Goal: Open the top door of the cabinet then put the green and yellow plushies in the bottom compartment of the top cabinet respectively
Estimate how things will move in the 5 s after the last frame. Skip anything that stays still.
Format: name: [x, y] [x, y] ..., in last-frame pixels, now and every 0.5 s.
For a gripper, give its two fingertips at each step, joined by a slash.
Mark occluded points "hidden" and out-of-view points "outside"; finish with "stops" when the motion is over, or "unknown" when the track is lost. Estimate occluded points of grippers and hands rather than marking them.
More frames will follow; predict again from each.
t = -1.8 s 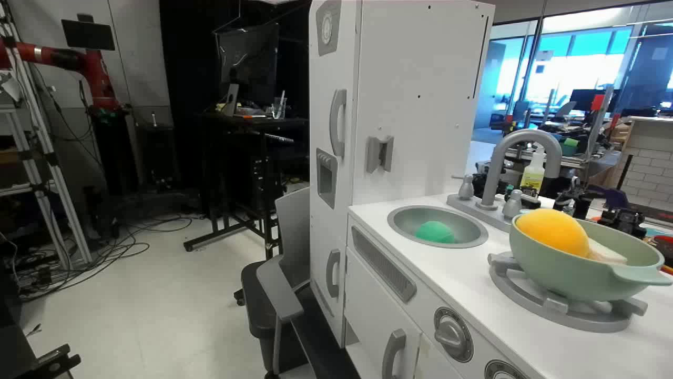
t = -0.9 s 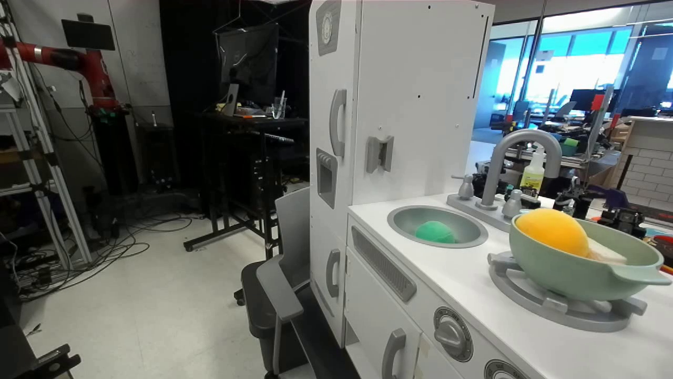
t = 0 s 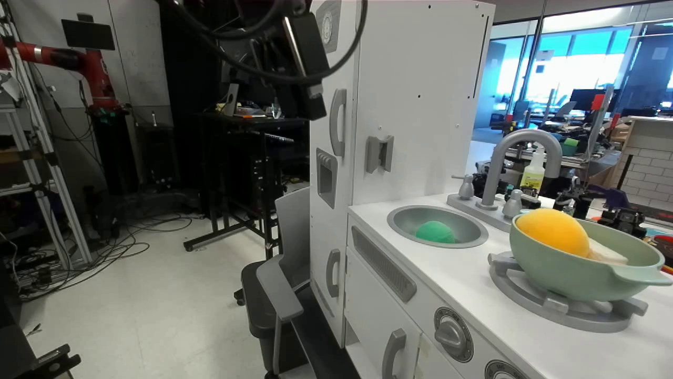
white cabinet door with grey handle: [331, 114] [331, 114] [331, 114] [331, 114] [331, 114] [327, 114] [323, 114] [314, 115] [284, 114] [273, 111] [261, 108]
gripper: [319, 118]/[292, 115] [329, 137]/[305, 135] [339, 128]/[318, 129] [343, 129]/[323, 129] [347, 126]/[328, 125] [344, 133]/[334, 133] [336, 138]/[333, 138] [312, 138]/[312, 138] [270, 138]/[272, 138] [235, 152]/[242, 149] [205, 157]/[210, 155]

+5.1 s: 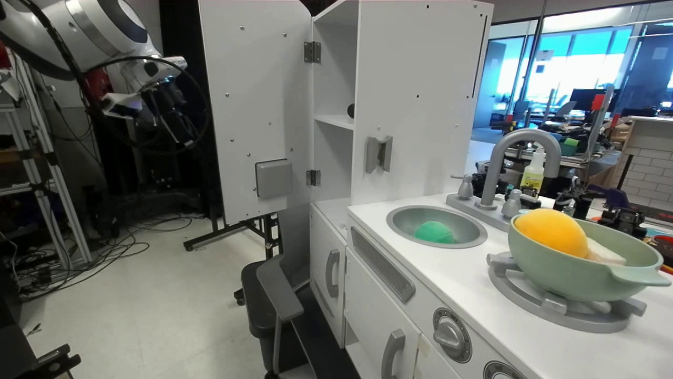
gripper: [200, 157]/[205, 155] [171, 141]/[165, 145] [189, 130]/[173, 137] [281, 152]/[249, 152] [439, 228]/[376, 200] [460, 223]/[411, 197] [453, 219]/[413, 198] [450, 239]/[413, 219] [458, 256]/[419, 235] [455, 253]/[429, 240] [444, 249]/[433, 243]

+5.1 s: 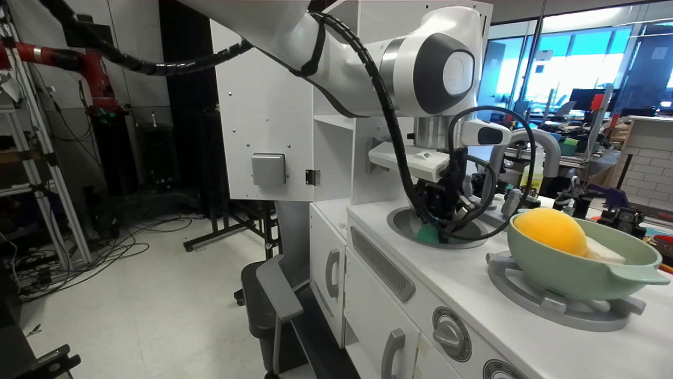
green plush ball: [433, 235] [417, 216] [396, 200] [335, 199] [272, 185] [290, 186] [322, 199] [346, 207] hidden hidden hidden
gripper: [441, 248]/[430, 243] [424, 231]/[415, 226] [406, 206]/[396, 203] [342, 209]/[333, 206] [277, 189]/[270, 189] [300, 187]/[294, 187] [334, 209]/[329, 210] [356, 202]/[351, 203] [376, 203]/[368, 205] [378, 196]/[359, 202] [362, 192]/[343, 198]

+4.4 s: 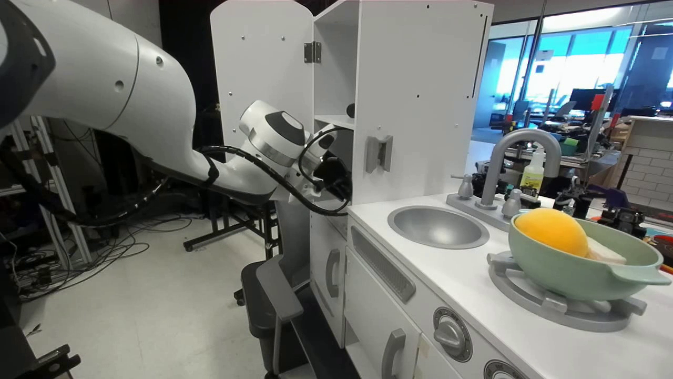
gripper: [379, 198]/[362, 203] [368, 192]/[349, 198] [327, 191]/[309, 195] [317, 170]/[298, 176] [326, 150]/[298, 158] [321, 125]/[282, 136] [315, 83]/[269, 100] [406, 90]/[338, 105] [518, 150]/[442, 131] [561, 176]/[489, 152] [595, 233]/[524, 198]

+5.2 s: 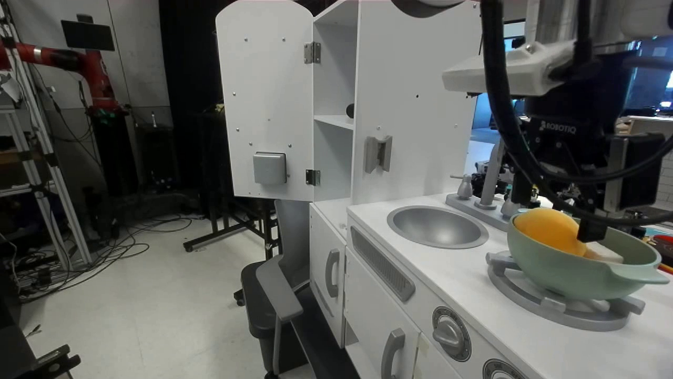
yellow plush ball: [550, 238] [549, 238] [549, 238] [553, 239] [556, 240] [558, 241] [559, 243] [561, 239] [551, 205] [456, 125] [309, 110]
gripper: [589, 238]/[523, 204] [584, 242]/[521, 209] [585, 244]/[520, 211] [610, 257]/[535, 220] [619, 252]/[542, 215] [612, 250]/[538, 214] [595, 254]/[543, 227] [572, 247]/[557, 239] [575, 207]/[563, 202] [470, 117]/[460, 116] [306, 108]/[298, 108]

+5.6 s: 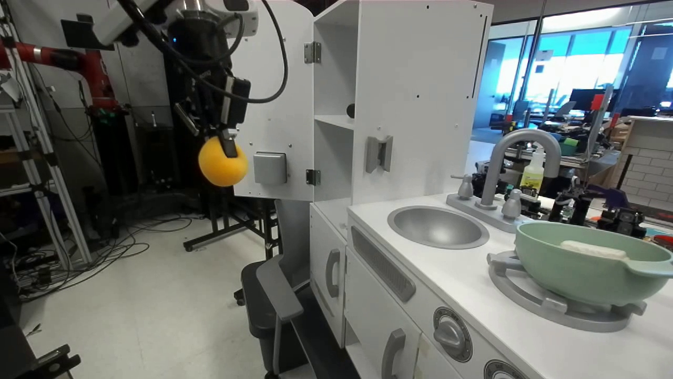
yellow plush ball: [223, 161] [290, 197] [321, 201] hidden hidden hidden hidden hidden hidden hidden hidden
gripper: [233, 158]/[226, 160] [299, 195]/[293, 198] [329, 196]/[324, 198] [331, 196]/[327, 199] [358, 197]/[354, 200] [372, 191]/[358, 202] [371, 185]/[349, 202] [352, 180]/[331, 196] [325, 165]/[298, 181] [304, 160]/[272, 173] [270, 180]/[235, 186]

